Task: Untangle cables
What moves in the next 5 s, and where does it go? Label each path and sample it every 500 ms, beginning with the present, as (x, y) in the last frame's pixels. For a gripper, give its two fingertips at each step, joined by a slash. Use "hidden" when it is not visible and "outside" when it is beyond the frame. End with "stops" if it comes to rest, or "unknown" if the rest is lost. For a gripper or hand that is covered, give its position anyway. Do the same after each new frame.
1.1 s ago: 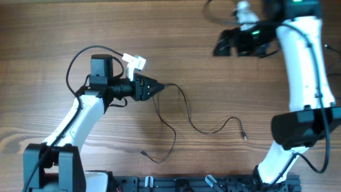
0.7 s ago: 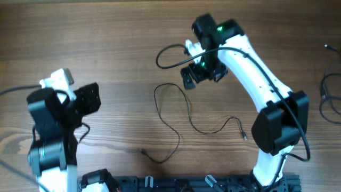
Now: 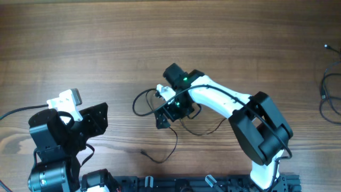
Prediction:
thin black cable: (181, 125) (177, 137) (178, 141) (204, 72) (335, 71) (333, 85) stops
robot's left gripper: (95, 108)/(106, 105) (96, 108)/(106, 105) (96, 108)/(106, 105) (96, 109)/(107, 106) (98, 112)/(108, 109) (98, 111)/(107, 109) (92, 120)/(104, 119) (90, 122)/(103, 122) (90, 122)/(103, 122) (89, 122)/(103, 122) (88, 121)/(102, 120)
robot's right gripper: (158, 127)/(175, 117) (164, 139)/(173, 133) (174, 148)/(175, 148) (213, 22)/(213, 22) outside outside (269, 110)/(299, 76) (279, 112)/(327, 103) outside (255, 96)/(286, 90) (237, 94)/(265, 85)

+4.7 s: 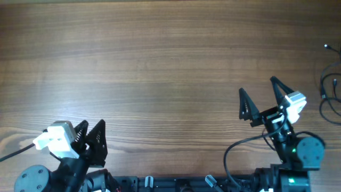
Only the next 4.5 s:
robot's left gripper: (88, 121)/(103, 121) (88, 121)/(102, 120) (87, 120)/(102, 120) (76, 126)/(94, 127) (87, 176)/(129, 191) (114, 107)/(142, 131) (80, 100)/(105, 95) (91, 101)/(120, 103) stops
robot's right gripper: (241, 89)/(270, 78) (237, 97)/(262, 93) (236, 103)/(258, 104) (242, 99)/(266, 97) stops

